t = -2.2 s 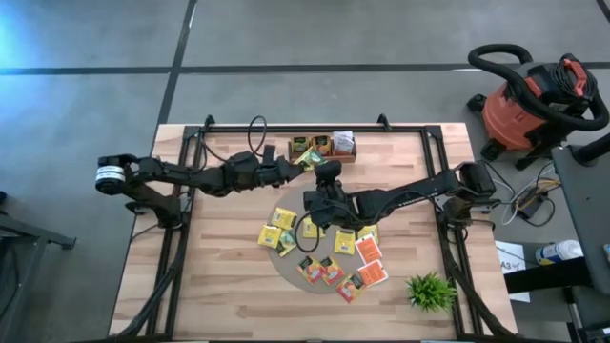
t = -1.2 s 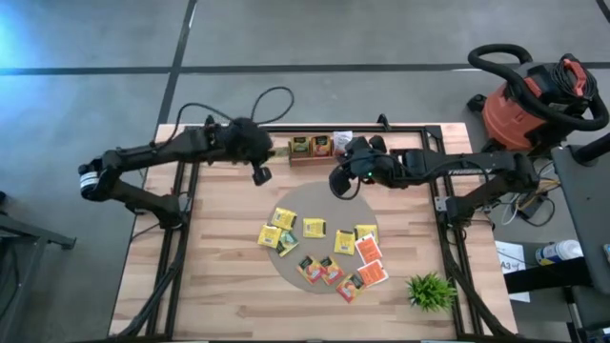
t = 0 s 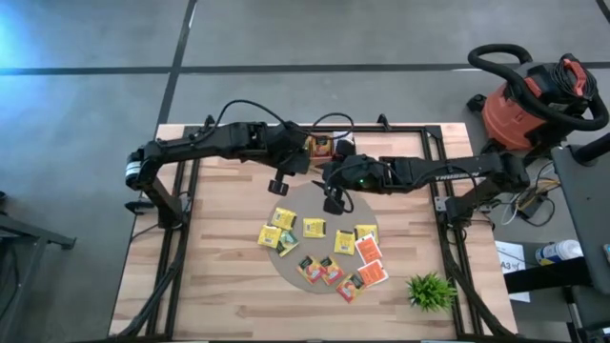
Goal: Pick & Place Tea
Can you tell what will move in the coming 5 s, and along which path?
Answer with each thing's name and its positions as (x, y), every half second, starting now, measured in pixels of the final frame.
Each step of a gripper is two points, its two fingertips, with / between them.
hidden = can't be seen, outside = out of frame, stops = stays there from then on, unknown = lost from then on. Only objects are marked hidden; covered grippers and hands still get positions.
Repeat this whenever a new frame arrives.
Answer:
green and yellow tea bag: (313, 168) (310, 172) (309, 172) (309, 169) (296, 159) (288, 159) (285, 161) (293, 168) (302, 168) (311, 169) (311, 167)
robot's left gripper: (302, 167)/(302, 167) (305, 173)/(305, 173) (304, 176)/(304, 176) (295, 158)/(296, 164) (282, 152)/(285, 158) (278, 161)/(280, 165) (292, 166)/(292, 170) (292, 171)/(293, 172) (309, 181)/(309, 182) (313, 182)/(313, 183) (314, 182)/(314, 183)
robot's right gripper: (313, 180)/(316, 168) (310, 179)/(312, 171) (310, 179)/(310, 178) (311, 172)/(311, 172) (300, 161)/(300, 161) (293, 158)/(293, 158) (293, 159)/(293, 159) (311, 171)/(311, 169) (317, 178)/(317, 170) (317, 182)/(317, 176) (316, 176)/(316, 176)

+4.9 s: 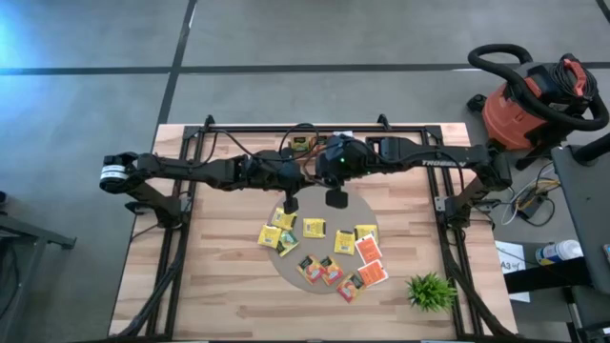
green and yellow tea bag: (311, 169) (314, 159) (300, 150) stops
robot's left gripper: (314, 182)/(314, 183) (301, 169)/(304, 177) (275, 170)/(279, 176) (273, 171)/(277, 177) (271, 169)/(275, 174) (271, 169)/(275, 175) (267, 180)/(272, 185) (261, 215)/(264, 221) (267, 223)/(269, 230) (293, 243)/(296, 249) (301, 266)/(305, 272)
robot's right gripper: (316, 177)/(316, 177) (314, 167)/(314, 167) (301, 154)/(301, 154) (298, 146)/(298, 146) (298, 147)/(298, 147) (299, 143)/(299, 141) (299, 139)/(300, 134) (308, 175)/(308, 172) (326, 215)/(327, 212) (344, 247)/(345, 244) (327, 264)/(327, 261)

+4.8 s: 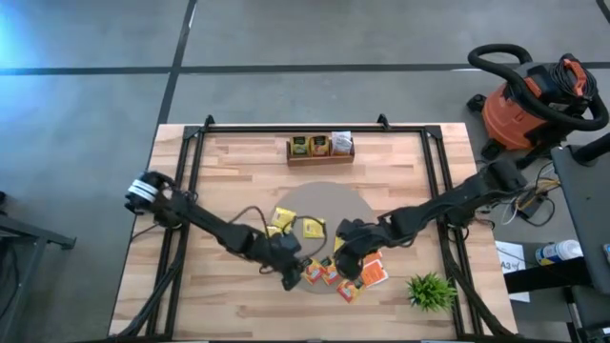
red and yellow tea bag: (311, 270) (311, 270) (311, 270) (313, 270) (314, 270) (315, 270) (313, 264) (313, 252) (313, 238) (313, 235) (306, 236)
robot's left gripper: (300, 264)/(303, 271) (301, 265)/(305, 271) (307, 266)/(311, 272) (307, 270)/(311, 276) (309, 273)/(313, 279) (310, 266)/(315, 272) (313, 263)/(317, 269) (303, 237)/(308, 244) (302, 224)/(306, 231) (305, 228)/(307, 232) (297, 232)/(297, 232)
robot's right gripper: (334, 258)/(335, 255) (321, 265)/(322, 262) (319, 267)/(321, 263) (319, 268)/(322, 262) (319, 265)/(322, 259) (319, 272)/(322, 267) (317, 267)/(318, 266) (317, 241)/(317, 241) (316, 236)/(316, 236) (314, 235)/(314, 234) (321, 237)/(321, 229)

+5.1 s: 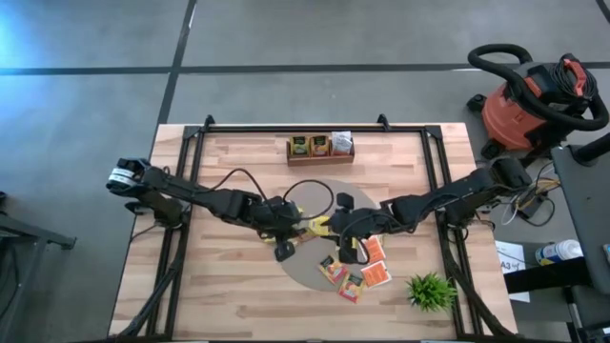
robot's left gripper: (298, 234)/(298, 234) (303, 237)/(303, 237) (303, 237)/(303, 237) (303, 237)/(303, 237) (303, 223)/(304, 226) (298, 217)/(299, 221) (297, 222)/(299, 226) (301, 233)/(303, 236) (301, 239)/(303, 242) stops
robot's right gripper: (321, 237)/(321, 227) (310, 239)/(309, 225) (305, 243)/(304, 233) (308, 237)/(308, 237) (311, 236)/(311, 236) (314, 222)/(314, 222) (317, 221)/(317, 221) (317, 216)/(317, 216) (314, 212)/(314, 211) (308, 217)/(308, 213) (303, 221)/(303, 215)

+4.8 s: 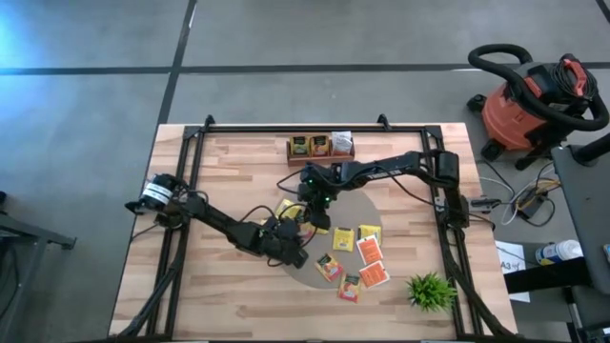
red and yellow tea bag: (305, 230) (304, 229) (304, 225) (317, 174) (326, 158) (333, 153) (339, 149) stops
robot's left gripper: (300, 239)/(302, 242) (299, 237)/(302, 240) (299, 236)/(302, 239) (295, 204)/(298, 207) (271, 167)/(274, 169) (270, 143)/(274, 146) (265, 131)/(269, 133) (265, 131)/(269, 133) (268, 133)/(271, 135) (269, 137)/(273, 139) (270, 146)/(273, 149)
robot's right gripper: (304, 221)/(304, 216) (304, 223)/(303, 220) (303, 216)/(303, 216) (310, 171)/(310, 171) (325, 143)/(325, 143) (324, 140)/(324, 140) (326, 143)/(326, 143) (324, 143)/(324, 143) (322, 142)/(323, 136) (325, 139)/(328, 133) (337, 185)/(338, 181)

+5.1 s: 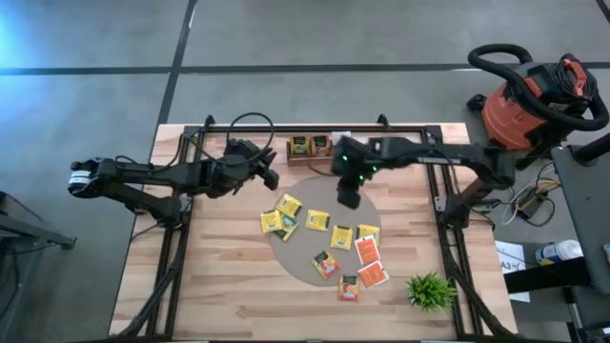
orange and white tea bag: (367, 250) (367, 250) (367, 250) (367, 250) (367, 250) (367, 250) (368, 251) (369, 251) (369, 252) (371, 232) (372, 192)
robot's left gripper: (272, 149)/(275, 152) (279, 160)/(282, 162) (288, 178)/(290, 180) (323, 210)/(325, 213) (348, 237)/(349, 240) (357, 250)/(358, 253) (359, 248)/(360, 252) (362, 250)/(363, 253) (362, 250)/(364, 253) (359, 236)/(360, 239) (360, 182)/(363, 185)
robot's right gripper: (337, 189)/(338, 185) (364, 204)/(366, 201) (372, 231)/(374, 227) (377, 244)/(379, 241) (374, 253)/(376, 251) (377, 251)/(379, 249) (375, 251)/(378, 248) (374, 251)/(377, 249) (373, 252)/(374, 252) (372, 240)/(372, 239) (381, 187)/(381, 187)

